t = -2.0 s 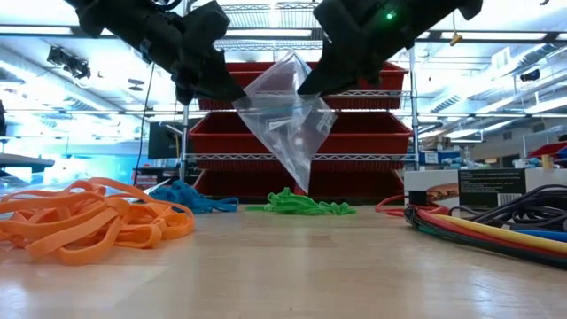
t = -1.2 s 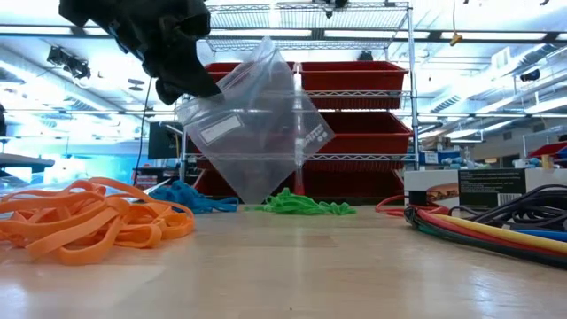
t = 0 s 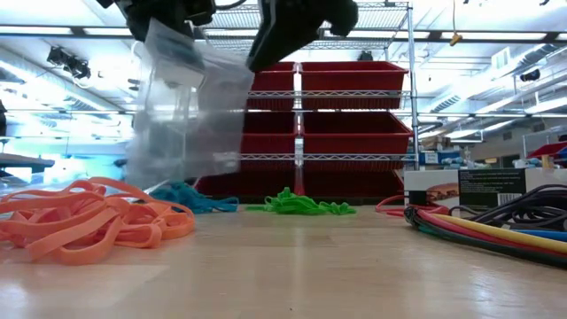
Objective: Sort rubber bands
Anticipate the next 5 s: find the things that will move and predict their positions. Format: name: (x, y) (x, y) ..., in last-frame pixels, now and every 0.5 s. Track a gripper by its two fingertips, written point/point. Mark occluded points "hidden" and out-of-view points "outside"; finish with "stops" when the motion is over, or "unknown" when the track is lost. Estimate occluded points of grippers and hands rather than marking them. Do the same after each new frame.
clear zipper bag: (189, 111) (188, 97) (198, 97) (224, 109) (242, 122) (234, 134) (237, 138) stops
blue rubber band: (190, 195) (190, 195) (190, 195) (190, 195) (190, 195) (190, 195) (190, 195) (190, 195) (193, 189) (201, 192) (202, 197)
robot's left gripper: (193, 58)/(193, 58) (196, 38)/(196, 38) (215, 57)/(215, 57) (231, 93)/(231, 93) (243, 89)/(243, 85) (244, 80)/(244, 65) (197, 89)/(197, 83) (181, 182)/(175, 184) (194, 181)/(194, 181) (210, 121)/(210, 121) (206, 155)/(205, 155)
robot's right gripper: (253, 70)/(249, 67) (243, 62)/(240, 57) (270, 92)/(270, 92) (235, 60)/(235, 60) (232, 53)/(232, 53) (233, 54)/(233, 54) (257, 74)/(257, 74) (267, 76)/(267, 76) (265, 75)/(265, 75) stops

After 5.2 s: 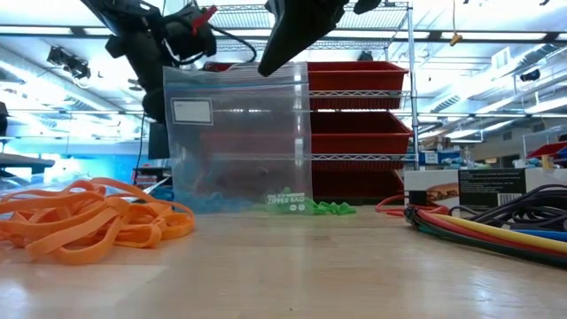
clear zipper bag: (238, 139) (239, 139) (239, 139) (238, 139) (237, 139) (237, 139) (238, 140) (240, 142) (240, 142) (238, 139) (280, 73)
blue rubber band: (202, 197) (202, 197) (202, 197) (203, 196) (204, 184) (204, 156) (211, 124) (221, 90) (226, 68) (221, 64) (239, 64)
robot's left gripper: (204, 159)/(203, 159) (198, 179)/(197, 179) (199, 180)/(198, 180) (191, 209)/(190, 209) (208, 174)/(208, 174) (206, 143)/(206, 143) (226, 55)/(226, 55) (244, 59)/(244, 59) (246, 53)/(246, 53) (240, 44)/(240, 44) (250, 51)/(250, 51)
robot's right gripper: (263, 72)/(263, 72) (264, 73)/(264, 73) (263, 73)/(263, 73) (262, 72)/(262, 72) (261, 72)/(261, 72) (261, 72)/(261, 72) (261, 78)/(261, 78) (261, 84)/(261, 84) (258, 83)/(258, 83) (251, 66)/(251, 66) (269, 1)/(269, 1)

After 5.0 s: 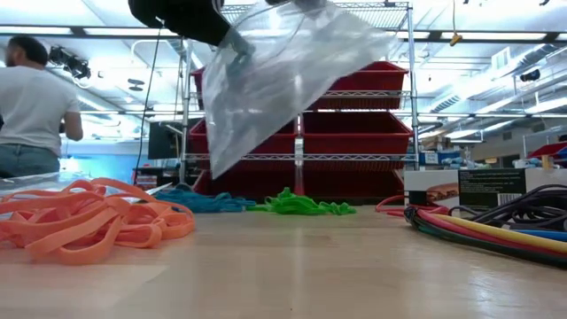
clear zipper bag: (280, 73) (309, 113) (317, 123) (314, 122) (313, 120) (312, 119) (312, 119) (312, 119) (312, 119) (320, 119) (359, 144)
blue rubber band: (239, 64) (280, 119) (300, 184) (297, 184) (295, 182) (295, 182) (294, 182) (294, 182) (294, 182) (313, 181) (329, 195)
blue rubber band: (182, 196) (182, 196) (182, 196) (182, 196) (182, 196) (192, 183) (204, 162) (226, 110) (247, 58) (251, 64) (251, 53)
robot's left gripper: (250, 51)/(250, 51) (256, 50)/(252, 47) (210, 126)/(203, 128) (182, 187)/(175, 188) (179, 193)/(176, 194) (184, 200)/(184, 200) (209, 150)/(209, 150) (241, 70)/(241, 70) (252, 45)/(252, 44) (261, 70)/(261, 69) (257, 33)/(256, 32)
robot's right gripper: (269, 1)/(269, 1) (283, 32)/(283, 32) (292, 42)/(292, 42) (286, 38)/(286, 38) (286, 38)/(286, 38) (285, 37)/(285, 37) (285, 38)/(285, 38) (285, 38)/(285, 38) (286, 36)/(286, 36) (286, 32)/(286, 32) (279, 27)/(279, 27)

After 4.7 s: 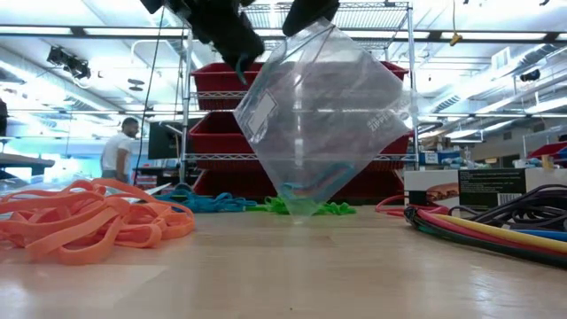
clear zipper bag: (322, 119) (383, 161) (388, 191) (390, 205) (390, 205) (388, 205) (376, 192) (377, 200) (356, 208) (335, 215) (319, 222)
blue rubber band: (317, 182) (337, 205) (341, 211) (344, 214) (344, 214) (338, 214) (306, 216) (279, 225) (255, 228) (232, 231) (214, 235)
blue rubber band: (251, 63) (251, 46) (253, 55) (253, 66) (256, 68) (255, 67) (255, 67) (257, 66) (258, 69) (259, 72) (260, 74)
multicolored cable bundle: (490, 237) (490, 237) (490, 237) (490, 237) (490, 237) (490, 237) (490, 237) (490, 237) (487, 241) (485, 245) (483, 248)
robot's left gripper: (261, 48)/(260, 47) (260, 25)/(258, 23) (261, 30)/(260, 28) (250, 59)/(248, 58) (258, 51)/(257, 50) (255, 54)/(254, 52) (256, 53)/(254, 52) (257, 52)/(256, 50) (259, 56)/(257, 54) (260, 61)/(259, 60) (260, 62)/(259, 60)
robot's right gripper: (285, 31)/(285, 31) (278, 25)/(278, 25) (378, 88)/(378, 88) (423, 158)/(423, 158) (421, 176)/(422, 182) (412, 195)/(410, 202) (413, 170)/(410, 175) (420, 145)/(415, 152) (422, 217)/(416, 222) (404, 177)/(396, 185) (413, 187)/(405, 194)

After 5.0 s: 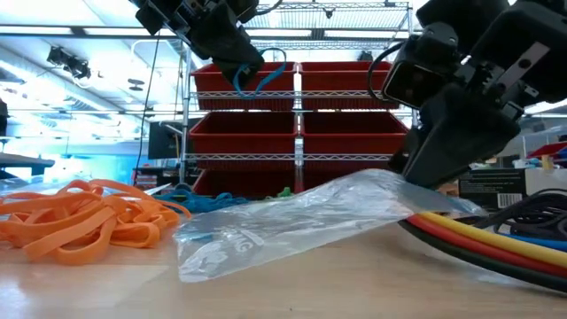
clear zipper bag: (319, 222) (326, 212) (328, 203) (306, 211) (285, 218) (282, 221) (262, 224) (248, 222) (283, 172) (322, 124) (326, 134)
blue rubber band: (214, 235) (213, 230) (208, 231) (209, 223) (211, 214) (216, 213) (212, 206) (202, 198) (240, 184) (283, 176) (305, 194)
blue rubber band: (260, 74) (260, 74) (260, 72) (261, 71) (262, 71) (262, 72) (266, 69) (268, 72) (277, 55) (289, 42) (308, 63)
robot's left gripper: (260, 62)/(259, 60) (260, 62)/(259, 60) (261, 60)/(260, 59) (261, 60)/(260, 59) (263, 59)/(262, 57) (262, 61)/(261, 60) (268, 55)/(267, 53) (267, 61)/(266, 60) (267, 65)/(266, 64) (290, 17)/(289, 16) (317, 37)/(316, 35)
robot's right gripper: (413, 187)/(405, 194) (407, 152)/(401, 160) (380, 135)/(374, 143) (375, 121)/(370, 129) (353, 192)/(348, 199) (350, 171)/(341, 183) (334, 206)/(328, 213) (305, 216)/(305, 217) (338, 139)/(338, 139) (340, 69)/(340, 69) (327, 73)/(327, 73)

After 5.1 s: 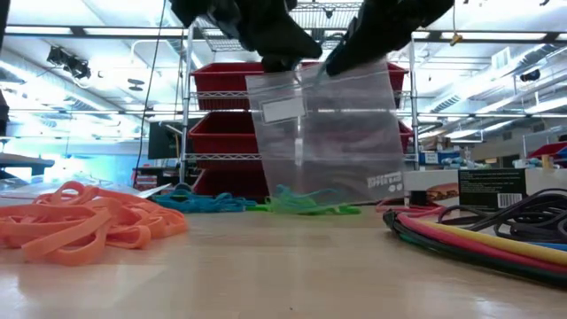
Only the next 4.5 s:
clear zipper bag: (327, 136) (335, 139) (385, 136) (384, 136) (381, 136) (379, 136) (366, 136) (361, 136) (347, 129) (338, 123)
blue rubber band: (309, 198) (317, 201) (407, 189) (400, 191) (396, 192) (392, 193) (375, 194) (368, 195) (353, 193) (341, 185)
blue rubber band: (312, 67) (323, 73) (316, 106) (254, 172) (239, 181) (232, 180) (228, 192) (226, 198) stops
robot's left gripper: (319, 54)/(319, 52) (319, 71)/(318, 70) (317, 115)/(317, 114) (254, 163)/(254, 163) (209, 203)/(209, 203) (237, 175)/(236, 172) (230, 127)/(228, 127) (260, 119)/(254, 113) (287, 70)/(278, 61) (294, 75)/(290, 71)
robot's right gripper: (329, 71)/(329, 71) (338, 79)/(338, 79) (338, 78)/(338, 78) (339, 77)/(339, 77) (338, 76)/(338, 76) (338, 76)/(338, 76) (328, 72)/(328, 72) (327, 72)/(327, 72) (321, 64)/(321, 64) (306, 50)/(306, 50)

